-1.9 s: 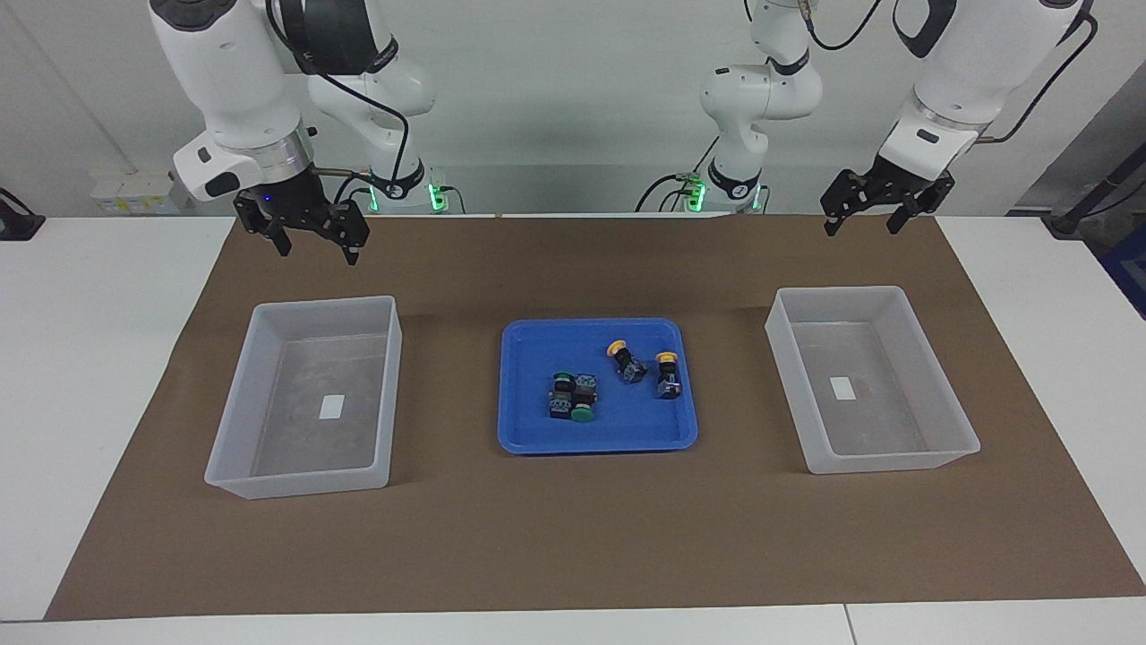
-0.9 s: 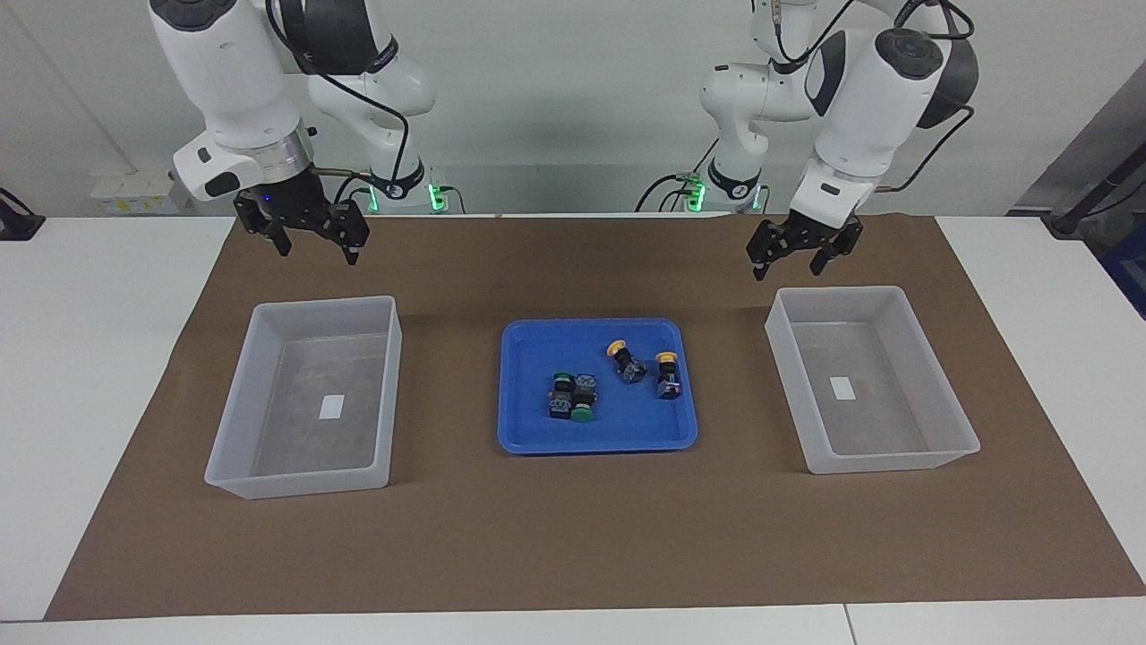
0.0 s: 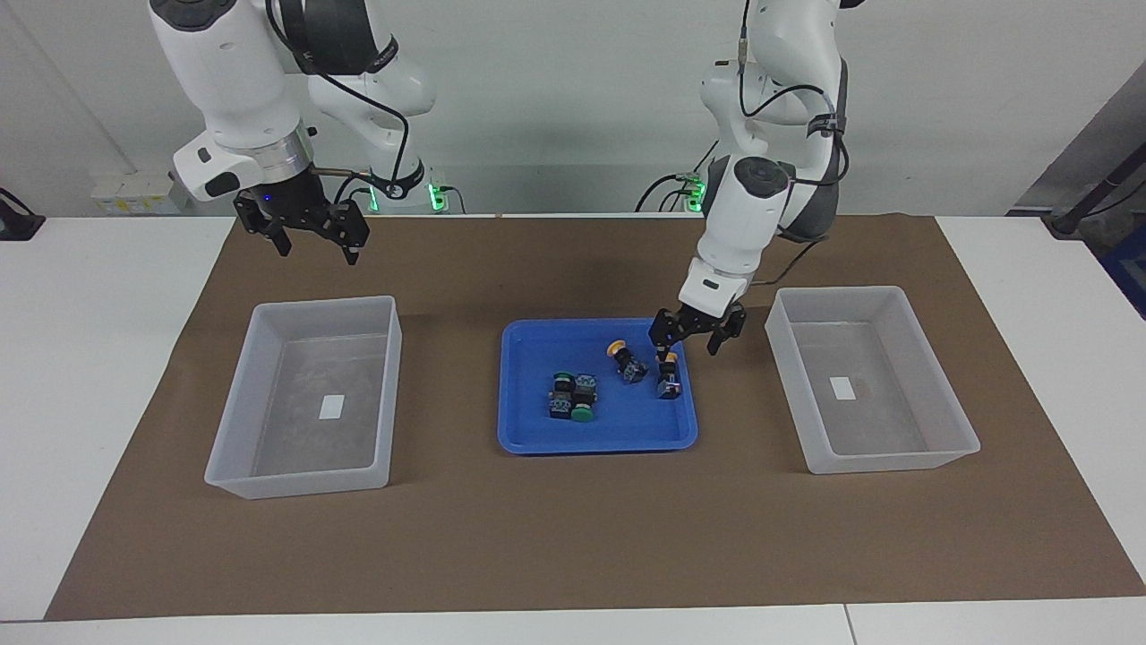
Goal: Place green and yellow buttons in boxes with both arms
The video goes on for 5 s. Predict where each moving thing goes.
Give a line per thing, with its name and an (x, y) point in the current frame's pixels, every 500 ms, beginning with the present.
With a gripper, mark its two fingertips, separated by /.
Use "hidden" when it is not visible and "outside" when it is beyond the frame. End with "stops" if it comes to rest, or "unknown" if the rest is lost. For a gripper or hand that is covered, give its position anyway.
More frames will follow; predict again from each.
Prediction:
yellow push button: (668, 374) (668, 374) (662, 375) (654, 376) (655, 378) (651, 377) (650, 376) (650, 373) (658, 368) (742, 347) (837, 326)
robot's left gripper: (665, 359)/(710, 353) (635, 377)/(679, 371) (619, 379)/(662, 373) (607, 375)/(650, 369) (613, 379)/(655, 372) (633, 386)/(653, 382) (636, 386)/(651, 383) (637, 384)/(652, 380) (648, 376)/(663, 372) (715, 352)/(731, 349) (836, 328)/(852, 326)

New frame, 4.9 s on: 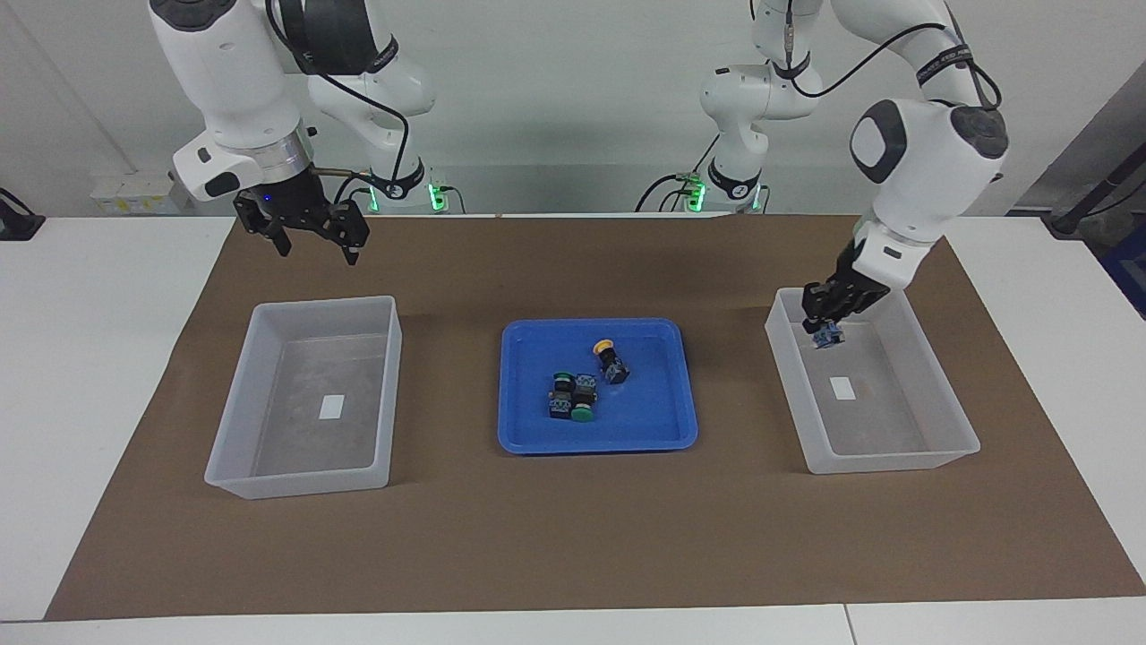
yellow push button: (825, 326) (882, 324) (828, 372) (859, 362) stops
robot's left gripper: (814, 329)/(830, 327) (869, 325)/(885, 324) (864, 325)/(884, 325) (854, 326)/(874, 326) (769, 339)/(786, 337) (681, 352)/(697, 348) (626, 370)/(640, 366) (612, 373)/(626, 369) stops
robot's right gripper: (288, 251)/(350, 260) (288, 251)/(350, 260) (288, 251)/(350, 260) (288, 251)/(350, 260) (288, 251)/(350, 260) (288, 251)/(350, 260) (288, 251)/(350, 260) (288, 251)/(350, 260) (288, 251)/(350, 260) (295, 255)/(357, 263) (388, 301)/(447, 305)

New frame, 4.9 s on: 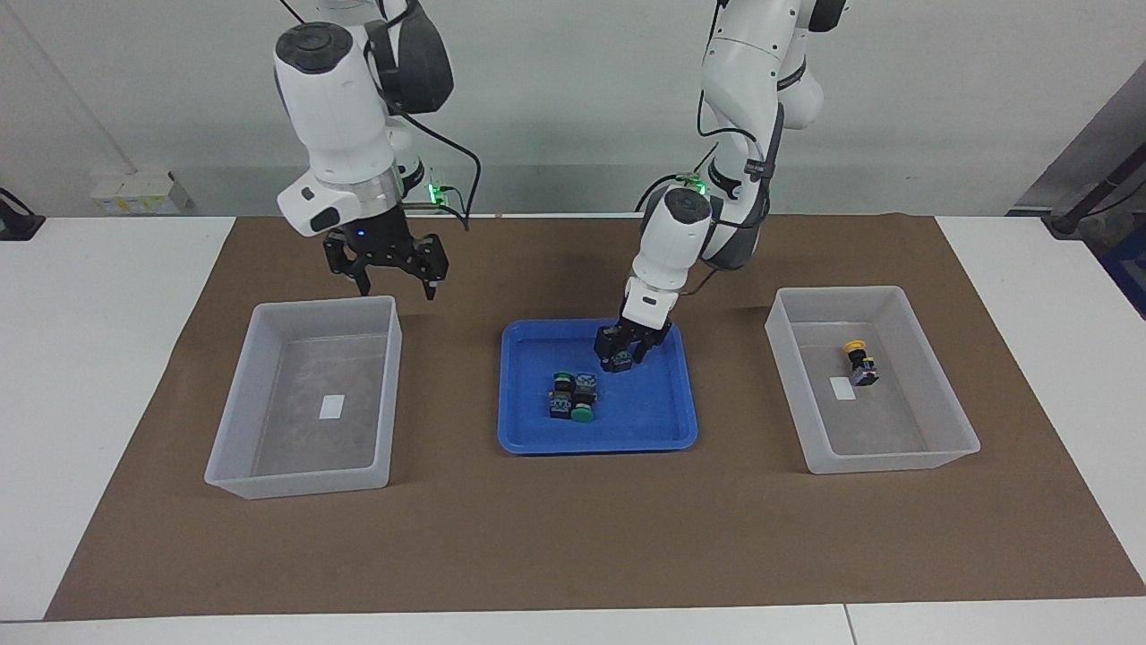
yellow push button: (618, 353) (621, 352) (655, 352) (761, 350) (839, 352) (840, 372) (831, 382) stops
green push button: (561, 394) (561, 394) (561, 394) (561, 394) (561, 394) (559, 394) (555, 396) (550, 394) (540, 389) (409, 376) (300, 404)
robot's left gripper: (605, 371)/(635, 363) (610, 370)/(627, 365) (641, 378)/(659, 371) (758, 375)/(776, 369) (843, 370)/(864, 368) (844, 377)/(866, 374) (839, 374)/(874, 371) (846, 346)/(884, 345) (853, 294)/(902, 292) (863, 263)/(920, 259) (869, 286)/(928, 282)
robot's right gripper: (366, 291)/(426, 295) (449, 349)/(503, 354) (511, 381)/(548, 384) (546, 396)/(581, 396) (540, 398)/(574, 398) (539, 399)/(573, 399) (533, 401)/(567, 402) (531, 399)/(563, 400) (536, 397)/(557, 398) (403, 378)/(427, 381) (283, 406)/(309, 403)

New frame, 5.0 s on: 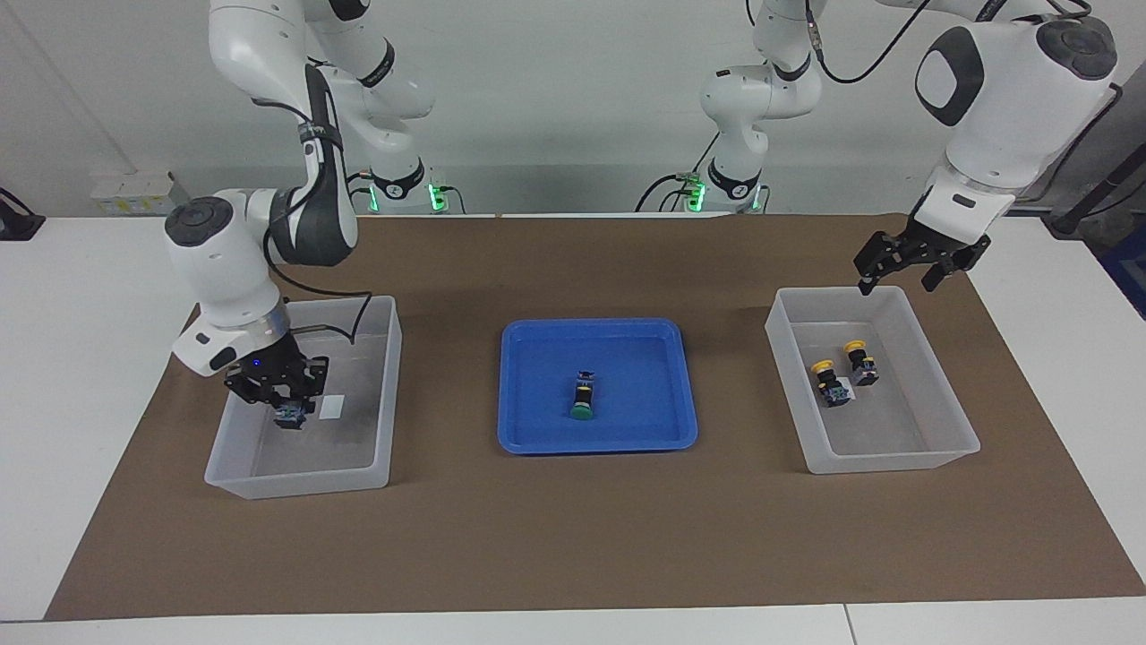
green push button: (290, 407) (298, 440) stops
green push button: (582, 396) (582, 396) (582, 396) (582, 396) (582, 396) (582, 396) (574, 396) (502, 399) (383, 387) (335, 399) (330, 413)
robot's right gripper: (284, 411)/(309, 408) (285, 449)/(310, 445) (267, 438)/(327, 431) (417, 393)/(474, 391) (527, 384)/(579, 384) (561, 391)/(604, 391) (572, 393)/(588, 395) (495, 392)/(513, 397) (369, 374)/(389, 377) (309, 395)/(329, 394) (321, 408)/(340, 406)

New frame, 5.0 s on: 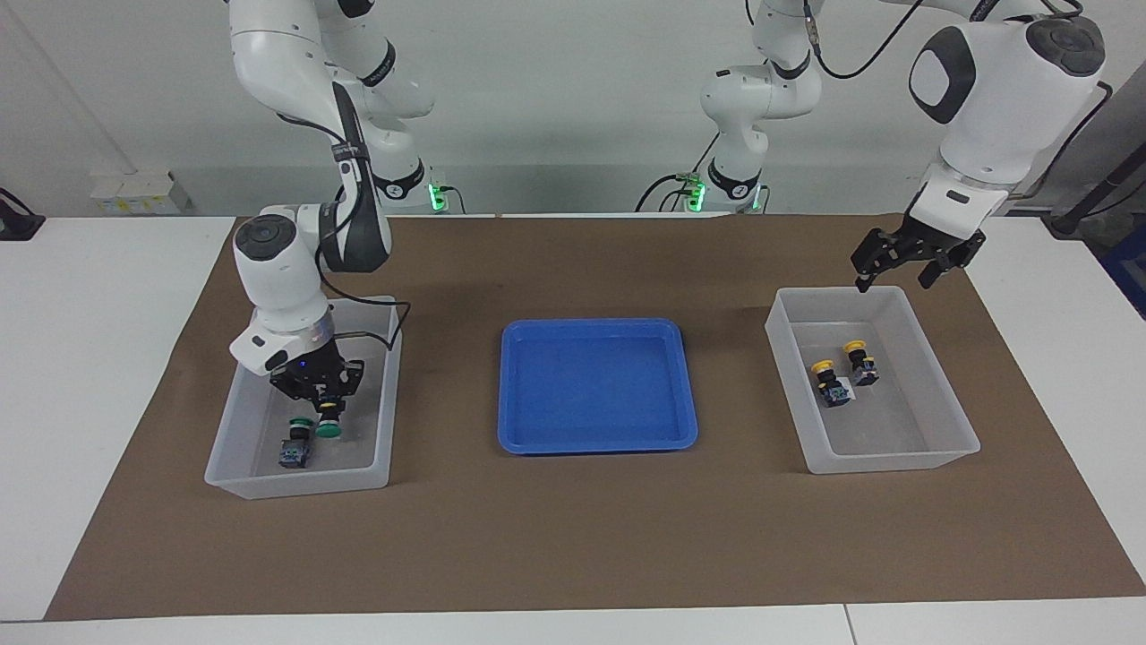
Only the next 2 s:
robot's right gripper: (321, 409)/(339, 407) (309, 407)/(349, 404) (294, 383)/(350, 382) (283, 300)/(345, 303) (263, 267)/(326, 270)

